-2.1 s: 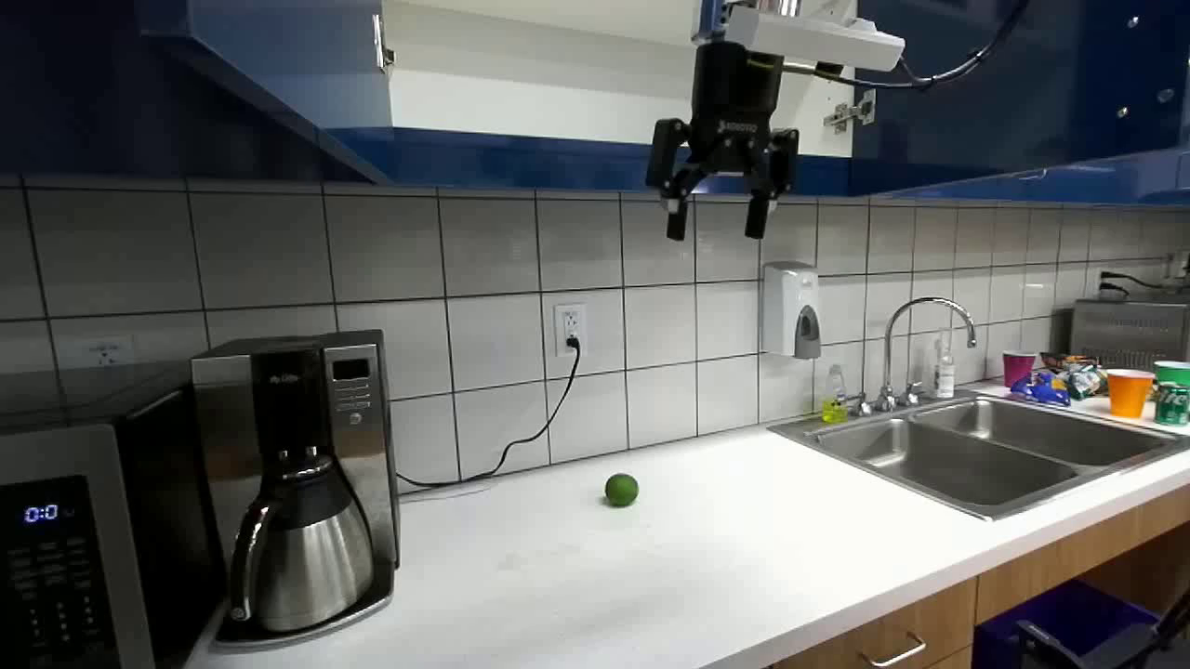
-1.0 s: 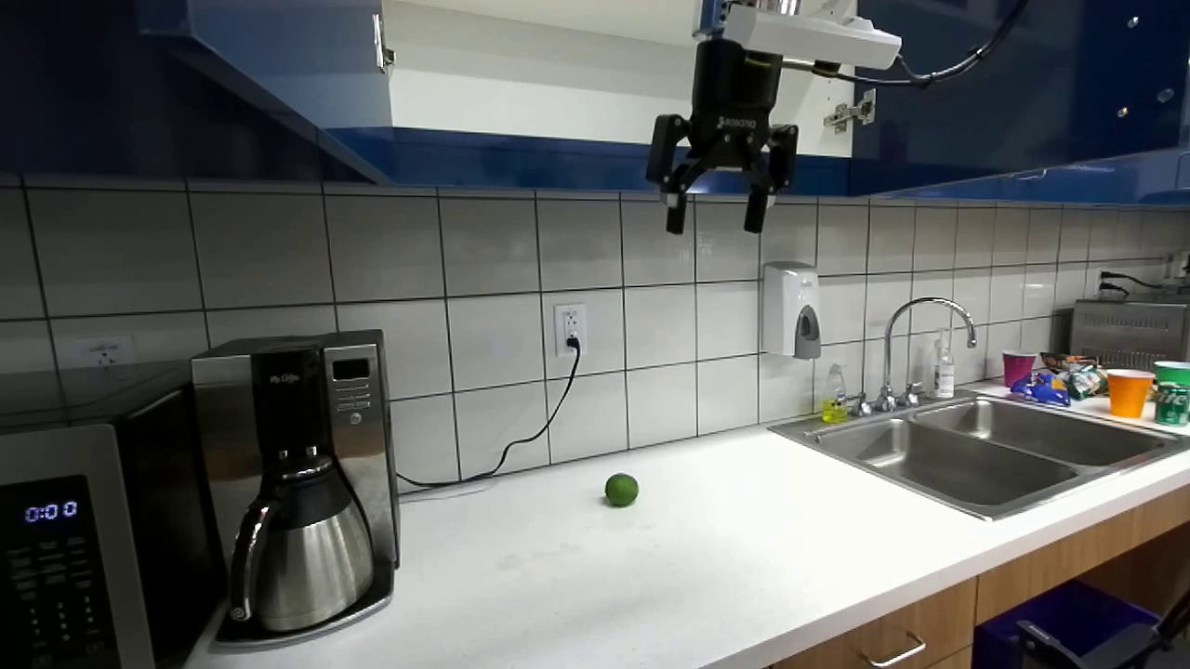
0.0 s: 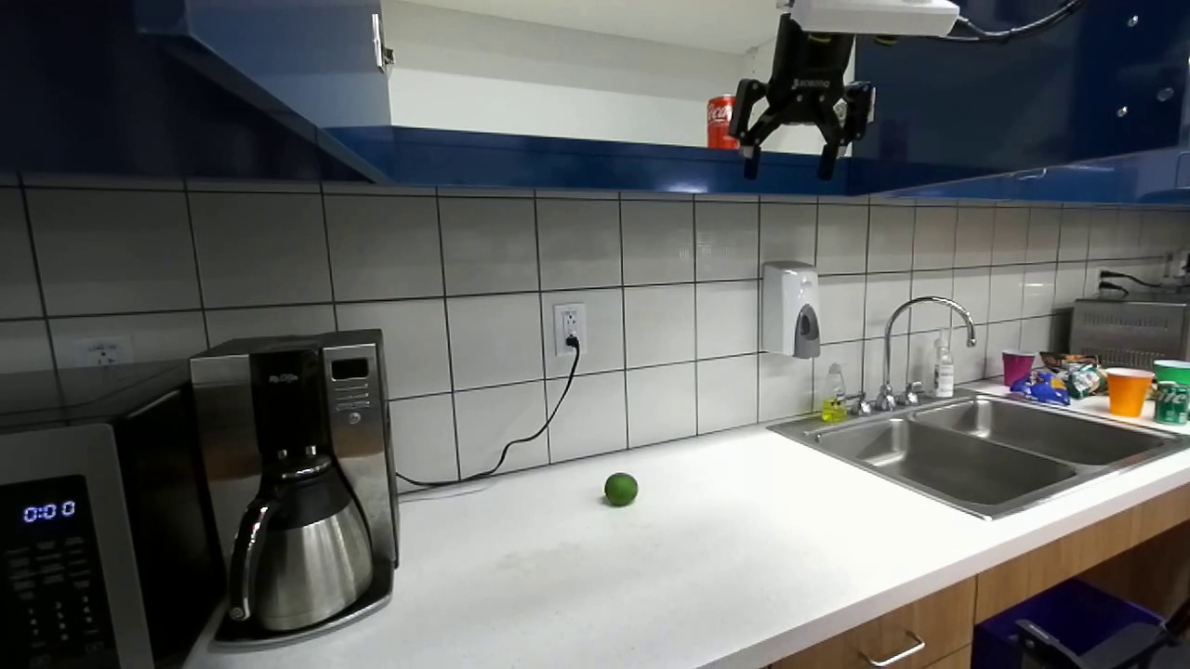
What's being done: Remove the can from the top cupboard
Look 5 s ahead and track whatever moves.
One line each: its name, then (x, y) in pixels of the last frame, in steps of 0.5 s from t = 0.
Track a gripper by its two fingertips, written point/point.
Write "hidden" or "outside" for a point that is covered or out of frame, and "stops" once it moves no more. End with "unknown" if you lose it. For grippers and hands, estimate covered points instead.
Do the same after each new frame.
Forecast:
gripper: (821, 178)/(754, 180) (842, 156)/(775, 159) (827, 134)/(764, 135) (815, 115)/(756, 114) (798, 95)/(741, 94) (782, 99)/(729, 100) (761, 116)/(711, 119) (751, 118)/(703, 120) (752, 122)/(705, 125) (750, 127)/(704, 131) (739, 131)/(707, 133)

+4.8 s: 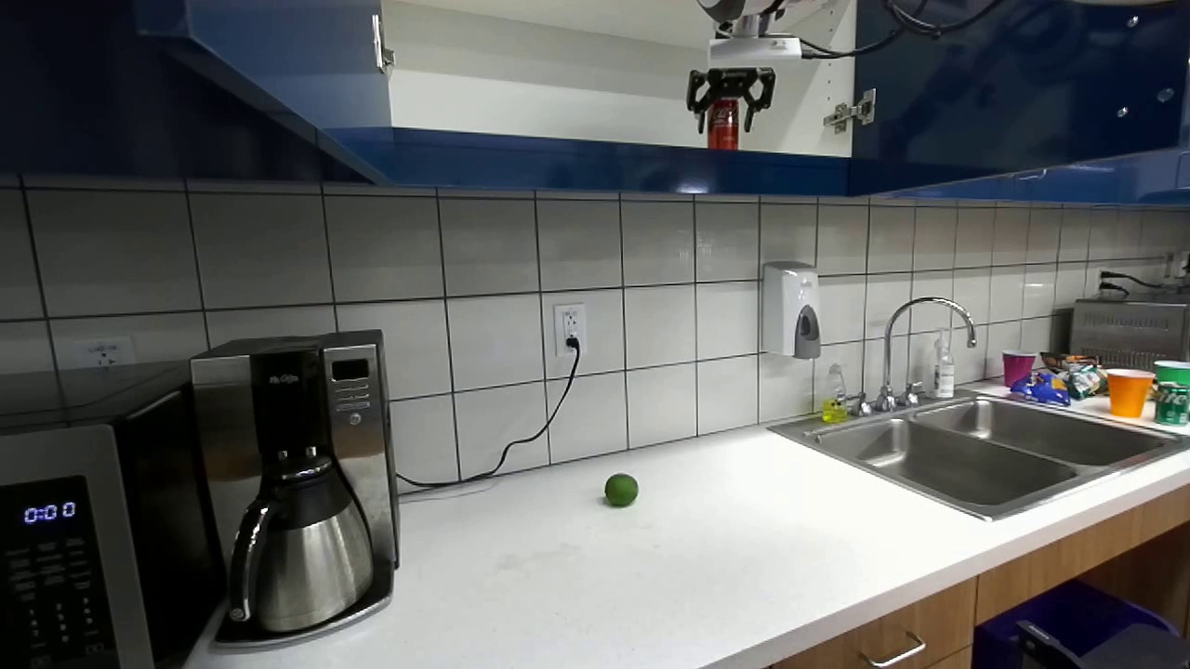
red Coca-Cola can: (723, 126) (720, 126) (717, 124) (716, 109) (710, 91) (707, 63) (716, 42) (721, 40) (728, 45) (748, 65) (751, 121)
gripper: (746, 128)/(703, 131) (736, 132)/(706, 133) (732, 129)/(702, 131) (732, 112)/(702, 114) (725, 96)/(694, 97) (724, 67)/(691, 67) (735, 46)/(700, 46) (738, 45)/(701, 44) (744, 51)/(704, 51) (767, 72)/(725, 72) (769, 128)/(728, 129)

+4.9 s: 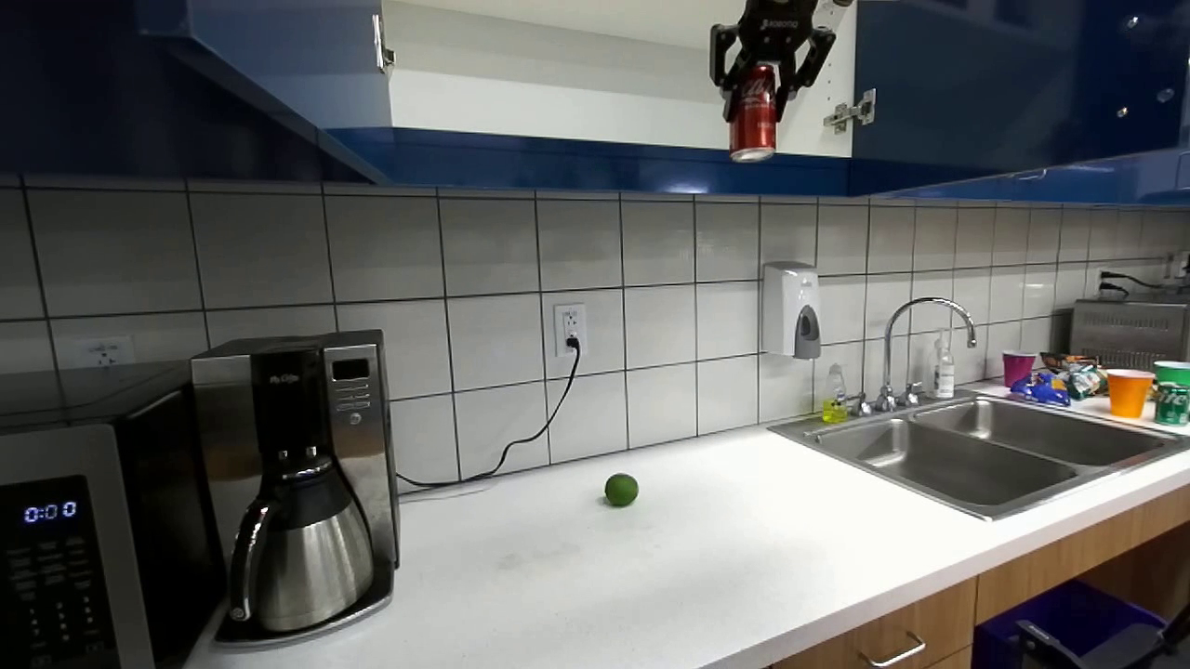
red Coca-Cola can: (753, 112) (737, 186) (730, 265) (725, 330) (725, 362) (723, 384) (724, 400) (725, 400) (725, 400) (726, 405) (729, 415)
gripper: (772, 118)/(730, 120) (753, 194)/(713, 196) (741, 272)/(703, 275) (741, 335)/(705, 339) (740, 361)/(704, 365) (738, 386)/(702, 390) (739, 396)/(703, 401) (740, 396)/(704, 401) (740, 396)/(704, 401) (741, 399)/(705, 403) (744, 414)/(708, 418)

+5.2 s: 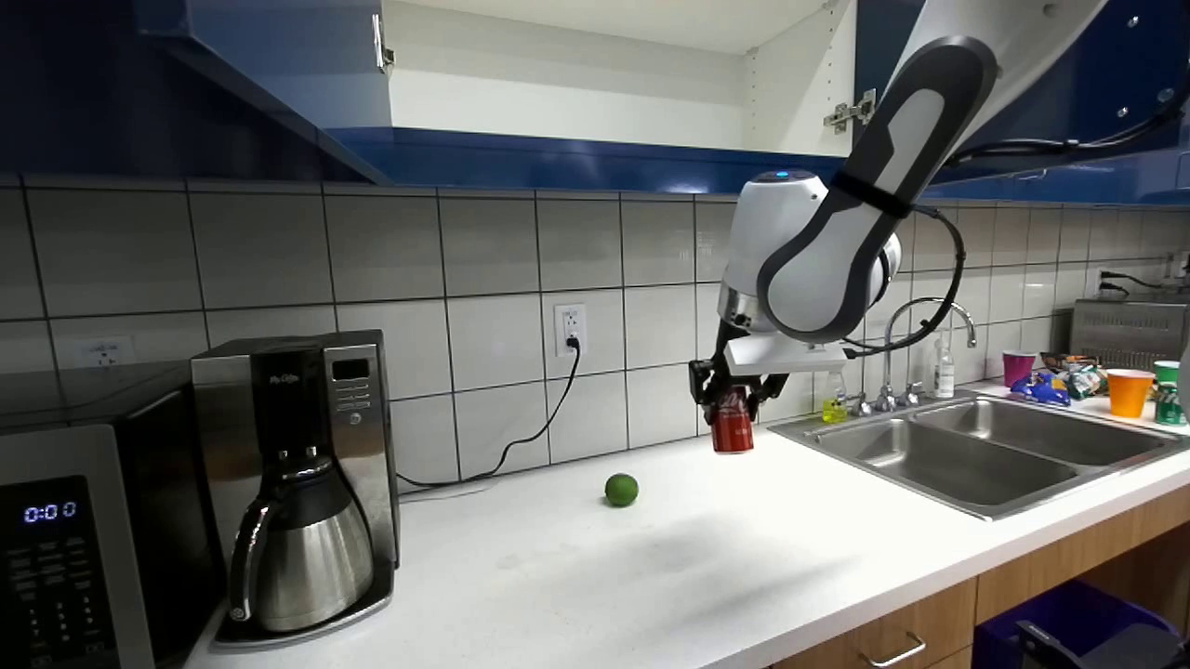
red Coca-Cola can: (731, 420) (729, 425) (727, 444) (731, 468) (724, 488) (711, 506) (702, 508) stops
gripper: (746, 417)/(710, 422) (742, 421)/(708, 427) (739, 441)/(707, 448) (744, 462)/(713, 470) (738, 482)/(707, 491) (724, 505)/(693, 514) (716, 510)/(685, 518) (709, 505)/(679, 513) (709, 505)/(679, 513) (713, 503)/(675, 513) (718, 501)/(673, 513)

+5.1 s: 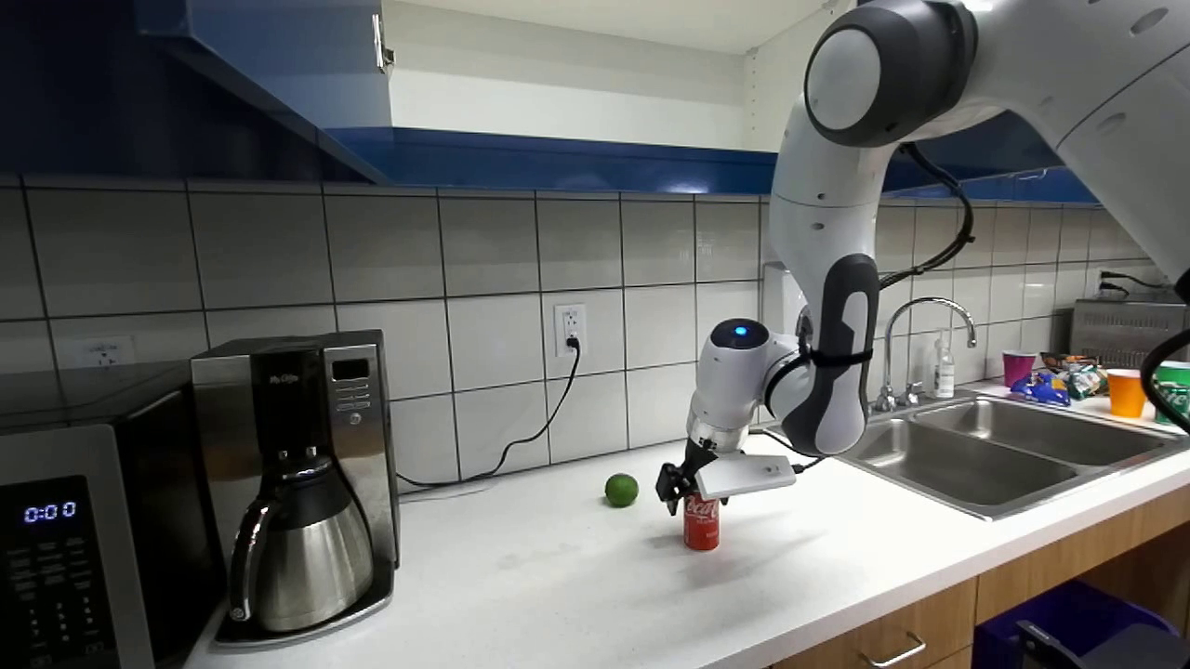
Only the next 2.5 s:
gripper: (719, 502)/(674, 513) (728, 496)/(680, 506) (735, 486)/(686, 497) (736, 483)/(687, 497) (731, 475)/(680, 487) (725, 454)/(674, 465)

